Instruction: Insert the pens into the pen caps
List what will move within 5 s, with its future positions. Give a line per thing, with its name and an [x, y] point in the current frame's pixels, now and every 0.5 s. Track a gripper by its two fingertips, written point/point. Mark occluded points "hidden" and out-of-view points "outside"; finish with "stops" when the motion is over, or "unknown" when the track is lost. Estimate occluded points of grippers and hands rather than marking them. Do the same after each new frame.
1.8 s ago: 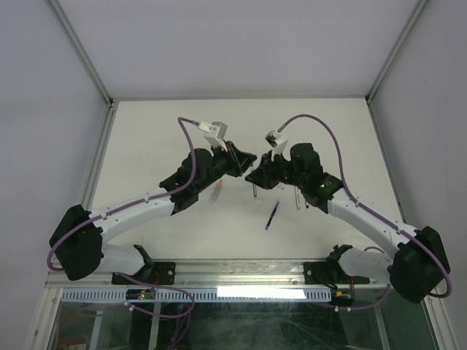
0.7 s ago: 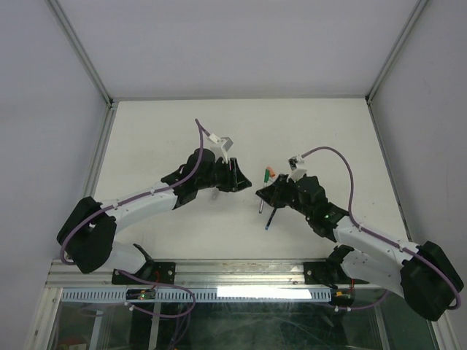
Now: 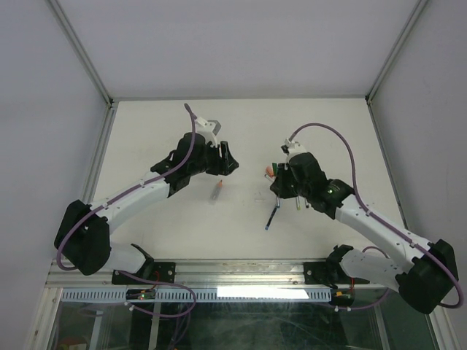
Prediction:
white pen with dark green cap: [277, 185] [292, 187] [291, 193] [290, 195] [290, 195] [290, 195] hidden hidden [290, 195] stops
blue pen: [272, 216] [272, 216] [272, 216] [272, 216] [272, 216] [272, 216] [272, 216] [256, 207] [251, 204] stops
robot's left gripper: [226, 162]/[238, 164] [222, 161]/[235, 164] [218, 156]/[232, 160] [218, 158]/[231, 161] [217, 158]/[231, 161] [217, 158]/[231, 161] [218, 159]/[231, 162] [218, 159]/[231, 162] [223, 162]/[235, 165] [242, 198]/[251, 203] [237, 210]/[247, 216]
robot's right gripper: [273, 186]/[274, 186] [291, 188]/[293, 188] [291, 195]/[292, 195] [289, 196]/[292, 195] [288, 191]/[292, 191] [285, 188]/[288, 188] [276, 205]/[280, 206] [270, 211]/[274, 212] [265, 205]/[270, 206] [282, 196]/[287, 198] [283, 198]/[287, 200]

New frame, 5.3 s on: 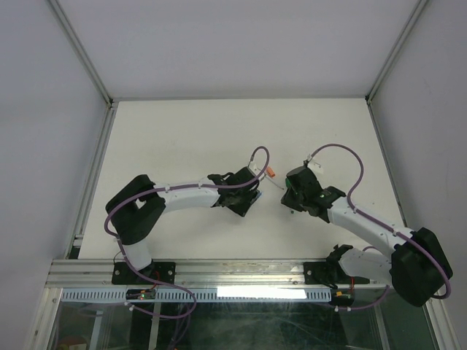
blue pen: [251, 204] [253, 205] [258, 207] [267, 209] [273, 206] [275, 203] [274, 202] [272, 201] [271, 200] [268, 196] [264, 193]
robot's left gripper: [238, 207]/[245, 212] [243, 211]/[244, 212] [248, 215]/[249, 216] [257, 219]/[259, 220] [265, 212]/[267, 213] [268, 211]/[269, 211] [263, 207]/[269, 210] [242, 179]/[250, 181] [243, 179]/[252, 182] [245, 175]/[259, 175] [253, 177]/[265, 177]
robot's right gripper: [283, 199]/[288, 201] [284, 201]/[289, 202] [281, 202]/[285, 206] [268, 201]/[272, 206] [266, 202]/[269, 206] [267, 204]/[267, 206] [267, 204]/[268, 205] [267, 201]/[269, 201] [265, 205]/[266, 205] [262, 200]/[263, 200] [257, 196]/[258, 196]

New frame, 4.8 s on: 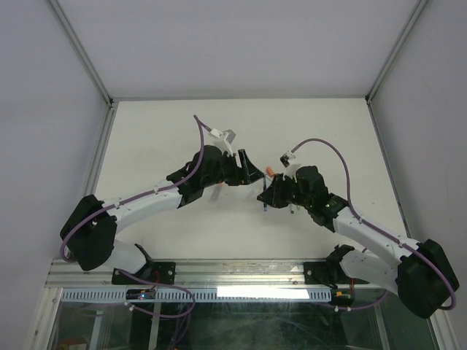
blue pen: [265, 193] [263, 192] [263, 192] [265, 191] [265, 192] [266, 192] [271, 193] [278, 194] stops
robot's left gripper: [251, 175]/[263, 174] [259, 181]/[265, 181] [263, 181]/[264, 181] [263, 180]/[264, 179] [261, 180]/[262, 180] [258, 181]/[263, 181] [244, 182]/[255, 184] [246, 192]/[256, 196] [246, 190]/[256, 195] [247, 191]/[254, 195] [248, 192]/[250, 194]
robot's right gripper: [258, 197]/[259, 197] [256, 196]/[257, 195] [256, 195]/[257, 195] [256, 193]/[259, 193] [257, 194]/[259, 194] [260, 194]/[260, 194] [276, 194]/[276, 194] [279, 194]/[279, 194] stops

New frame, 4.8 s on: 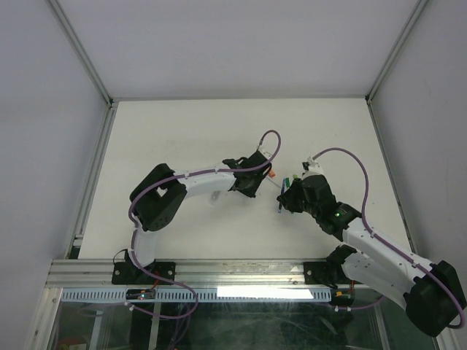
robot's left gripper: [248, 191]/[251, 193] [242, 190]/[245, 191] [253, 203]/[255, 205] [258, 210]/[259, 211] [260, 212]/[262, 214] [241, 216]/[244, 219] [239, 212]/[244, 220] [232, 211]/[238, 218] [230, 209]/[235, 216] [230, 208]/[235, 215] [234, 201]/[239, 208]

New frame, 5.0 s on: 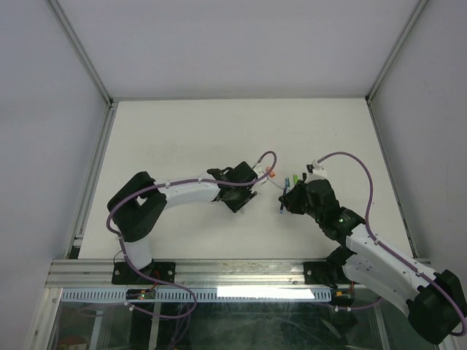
blue pen: [284, 195] [284, 195] [284, 195] [284, 195] [284, 195] [284, 195] [284, 195] [277, 200] [263, 209] [258, 214] [268, 211]
clear pen cap: [244, 209] [244, 209] [244, 208] hidden hidden hidden [242, 203] [247, 195] [251, 188] [249, 187] [246, 195]
robot's left gripper: [233, 202]/[238, 208] [238, 198]/[244, 205] [241, 196]/[249, 203] [244, 202]/[253, 208] [243, 205]/[249, 209] [246, 205]/[248, 207] [244, 203]/[246, 205] [246, 192]/[249, 193] [250, 180]/[252, 180] [248, 181]/[250, 181] [244, 192]/[245, 192]
robot's right gripper: [282, 198]/[282, 198] [282, 197]/[282, 197] [282, 197]/[282, 197] [282, 197]/[282, 197] [282, 197]/[282, 197] [282, 197]/[282, 197] [282, 197]/[282, 197] [276, 200]/[276, 200] [255, 217]/[255, 217] [254, 217]/[254, 217] [269, 210]/[269, 210]

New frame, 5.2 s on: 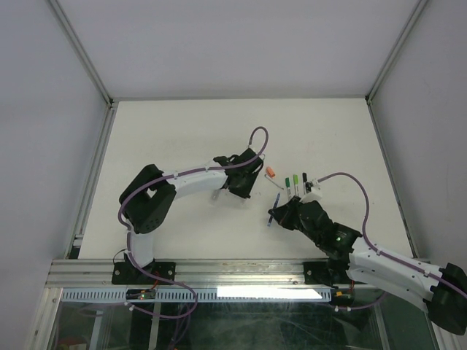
robot's left gripper: [244, 195]/[245, 196] [245, 196]/[246, 197] [244, 197]/[247, 198] [247, 199]/[250, 201] [247, 200]/[251, 202] [248, 200]/[250, 201] [244, 199]/[246, 199] [239, 201]/[240, 201] [236, 200]/[237, 200] [239, 202]/[240, 202] [247, 203]/[250, 205]

